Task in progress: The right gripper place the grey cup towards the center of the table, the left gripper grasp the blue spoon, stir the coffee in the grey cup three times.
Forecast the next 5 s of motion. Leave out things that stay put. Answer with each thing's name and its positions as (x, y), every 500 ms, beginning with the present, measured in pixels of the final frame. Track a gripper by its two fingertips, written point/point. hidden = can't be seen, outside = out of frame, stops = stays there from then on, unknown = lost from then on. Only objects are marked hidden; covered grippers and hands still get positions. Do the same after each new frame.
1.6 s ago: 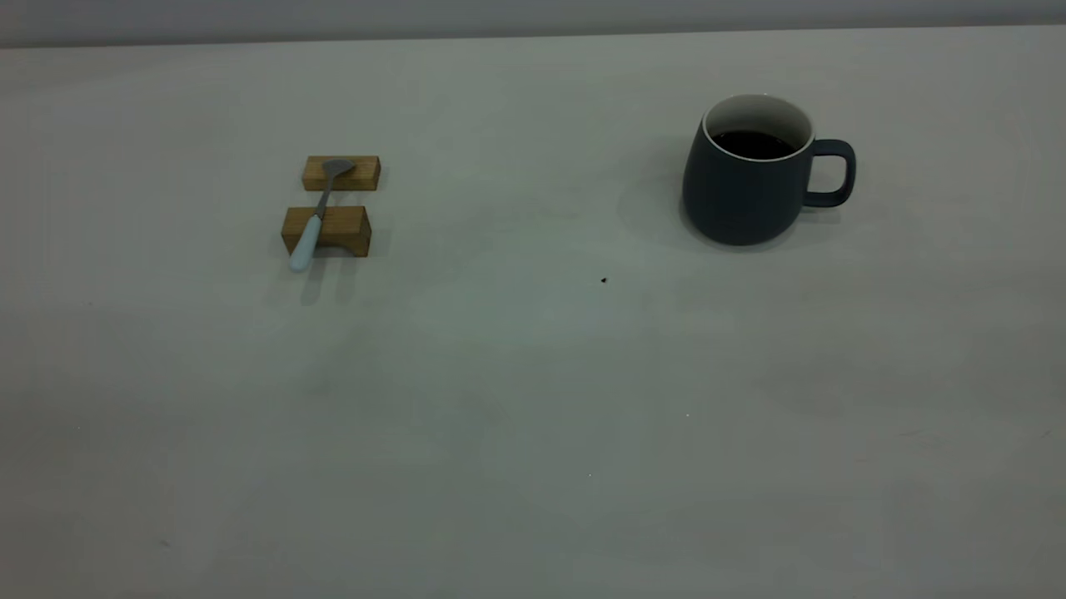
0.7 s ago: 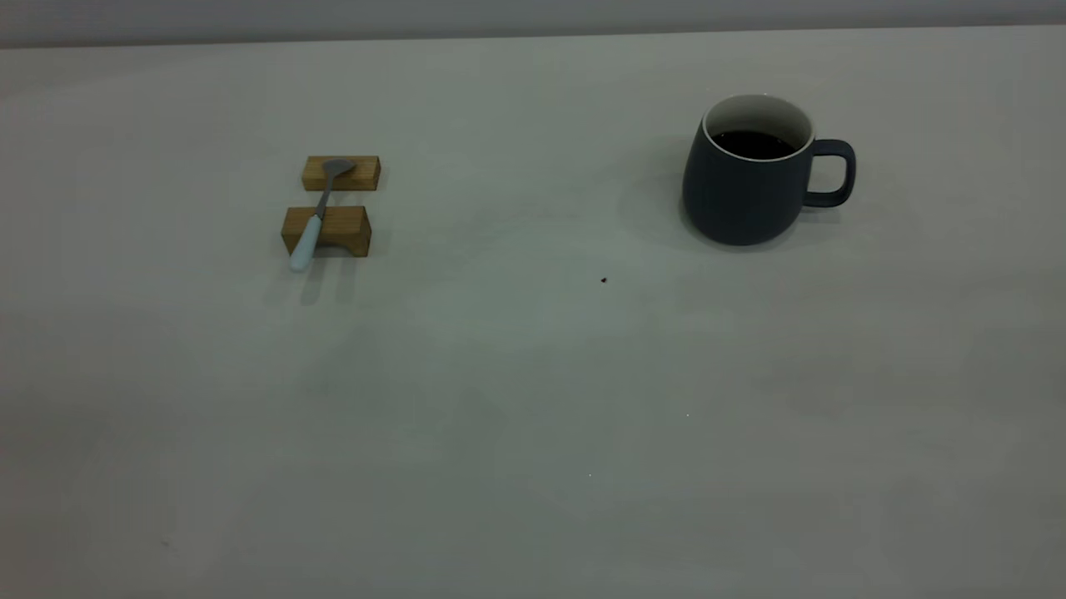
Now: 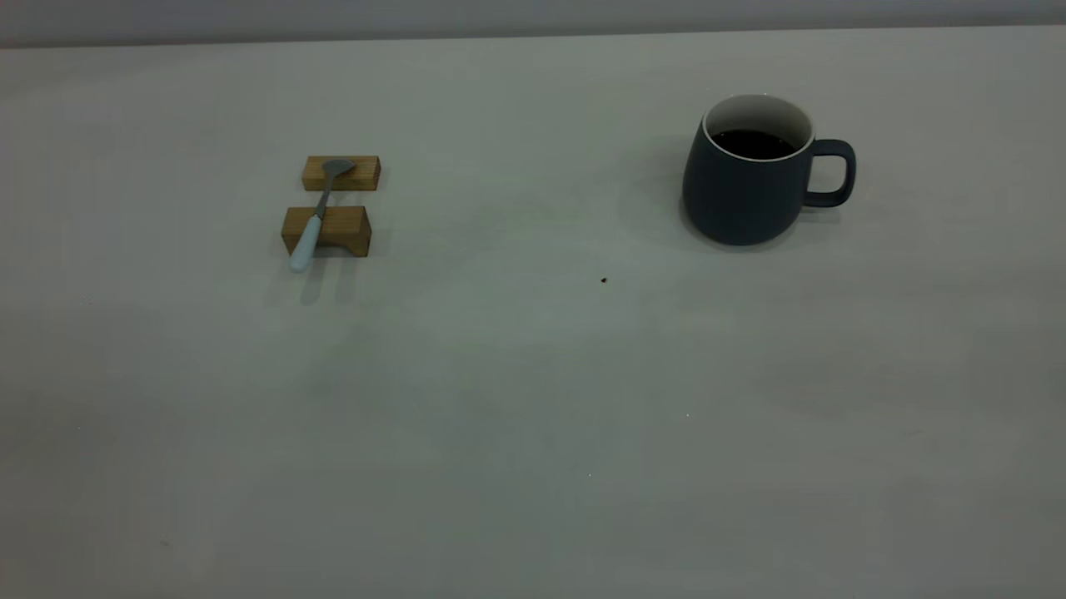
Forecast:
dark grey cup: (758, 171) (758, 171) (758, 171) (758, 171) (753, 171) (732, 168) (651, 176) (562, 189) (553, 191) stops
robot's right gripper: outside outside outside (941, 102)/(990, 58) (876, 154)/(874, 99) (813, 187)/(808, 135) (711, 197)/(708, 148) (614, 210)/(611, 159) (685, 103)/(728, 98) outside outside

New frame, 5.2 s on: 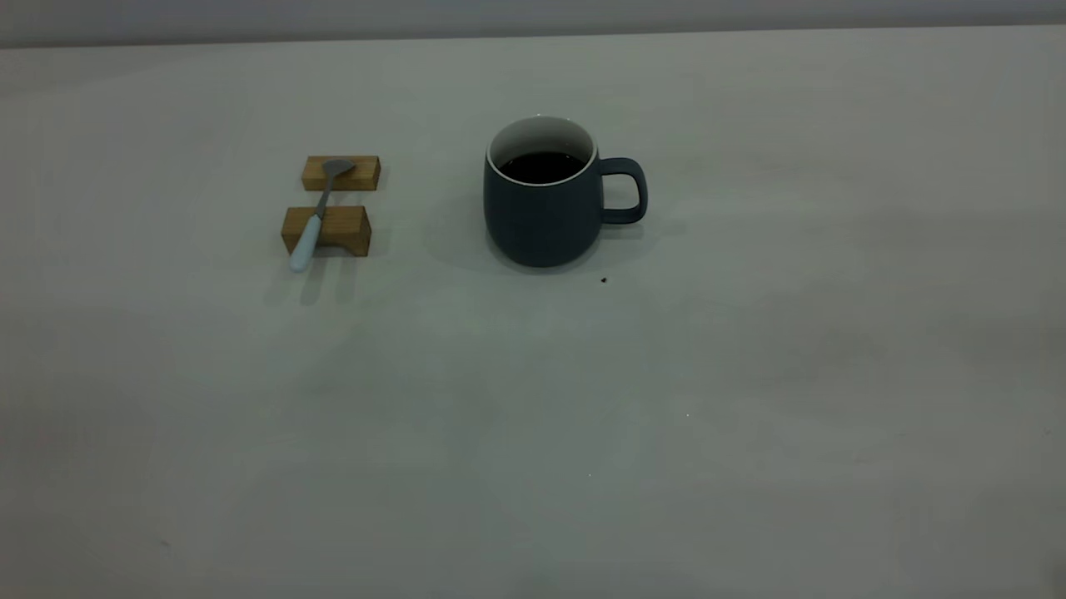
robot's left gripper: outside outside outside outside outside outside (144, 187)/(224, 180) (256, 213)/(328, 207) (265, 259)/(335, 253) (287, 267)/(332, 262) (312, 227)/(329, 224)

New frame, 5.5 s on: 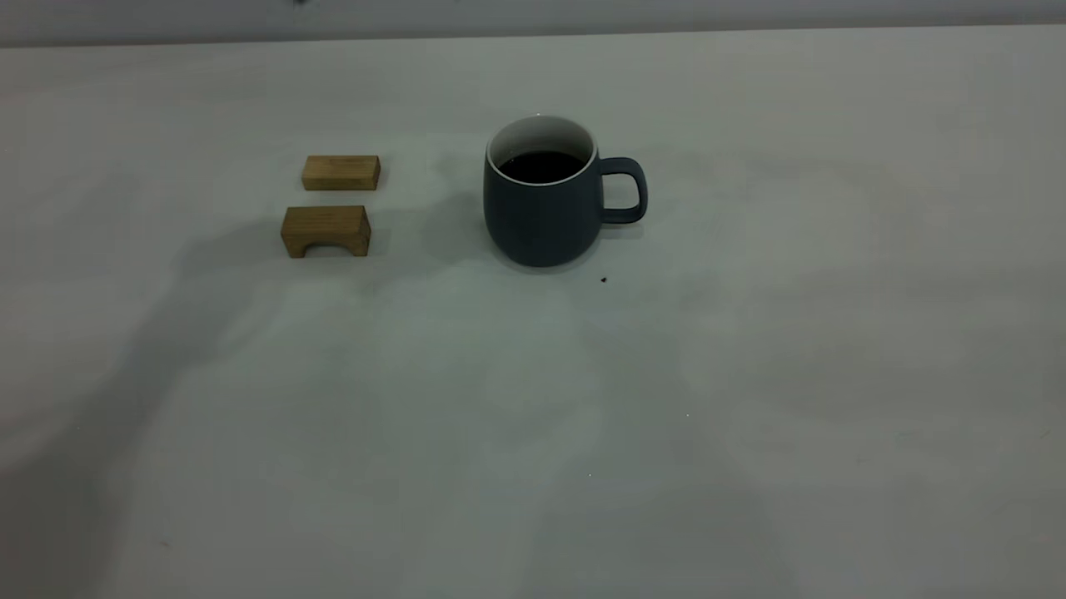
blue-handled spoon: hidden hidden (553, 37) (552, 126) (538, 126) (532, 128) (536, 132) (548, 136) (574, 140) (547, 132) (580, 138)
robot's left gripper: outside outside outside (594, 87)/(589, 80) (552, 89)/(546, 82) (617, 99)/(612, 91) (597, 87)/(593, 79) (601, 91)/(596, 84) (635, 103)/(631, 95) (587, 73)/(583, 66) (649, 97)/(645, 89)

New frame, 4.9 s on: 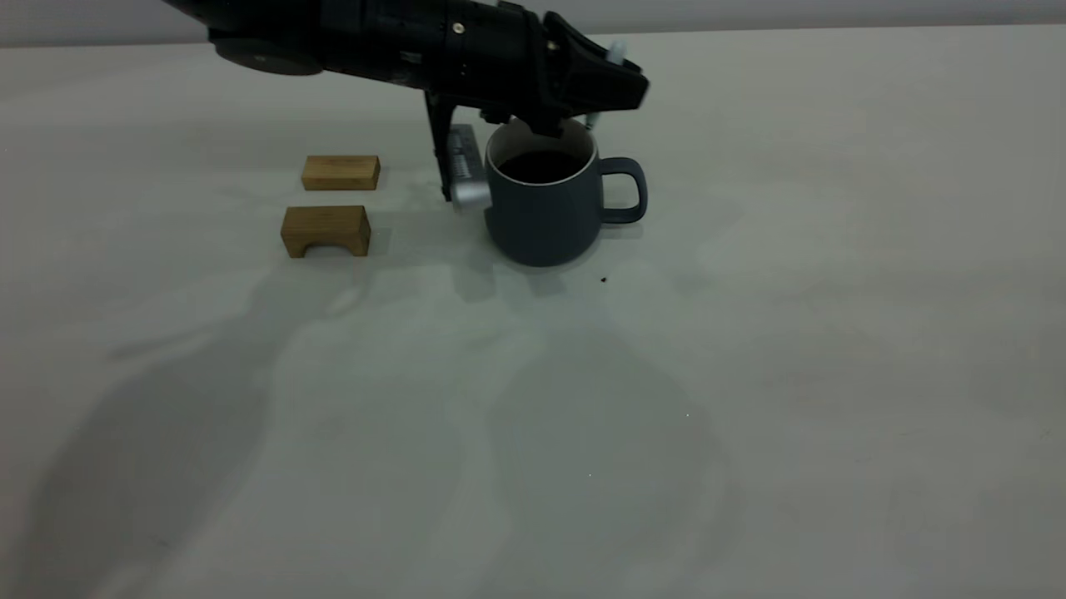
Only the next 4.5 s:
blue-handled spoon: (586, 135) (548, 157) (533, 148) (556, 154) (573, 156) stops
robot's left gripper: (642, 92)/(638, 85) (601, 121)/(599, 112) (583, 113)/(581, 105) (595, 125)/(592, 102) (462, 220)/(506, 178) outside outside outside outside outside

